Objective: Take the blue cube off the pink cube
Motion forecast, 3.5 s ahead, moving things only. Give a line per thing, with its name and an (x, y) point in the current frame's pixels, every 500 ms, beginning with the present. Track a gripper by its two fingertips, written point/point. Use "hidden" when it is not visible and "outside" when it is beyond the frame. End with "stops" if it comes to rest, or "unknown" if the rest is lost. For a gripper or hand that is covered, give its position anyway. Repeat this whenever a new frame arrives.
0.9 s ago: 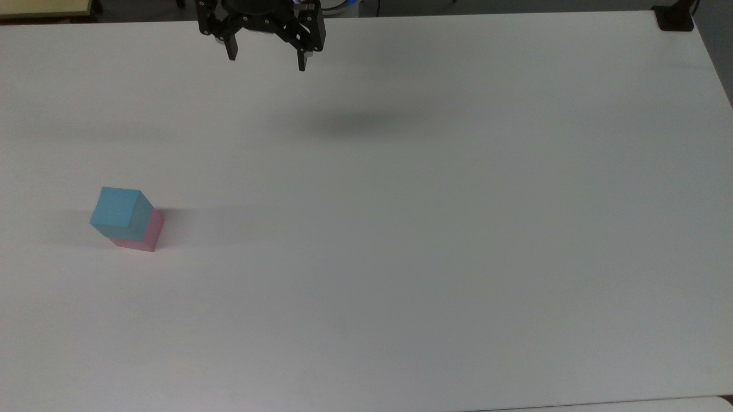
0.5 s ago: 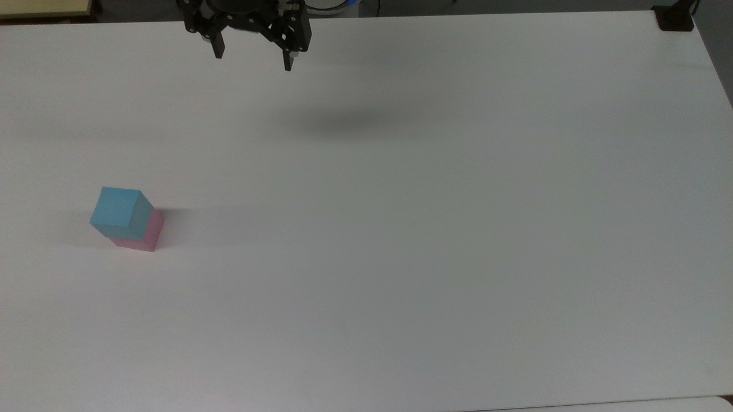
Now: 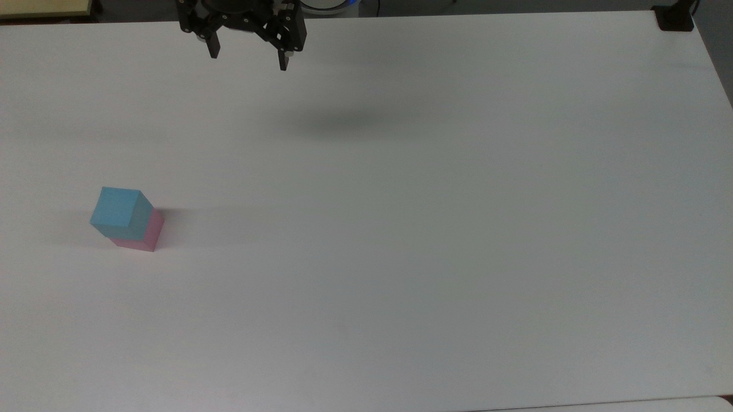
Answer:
blue cube: (121, 214) (121, 214) (121, 214) (121, 214) (121, 214) (131, 217) (200, 221) (231, 235)
gripper: (216, 54)/(279, 64) (164, 85)/(226, 93) (97, 149)/(154, 162) (86, 192)/(142, 206) (87, 202)/(140, 216) (102, 209)/(136, 216) (188, 218)/(218, 222) (211, 230)/(247, 236)

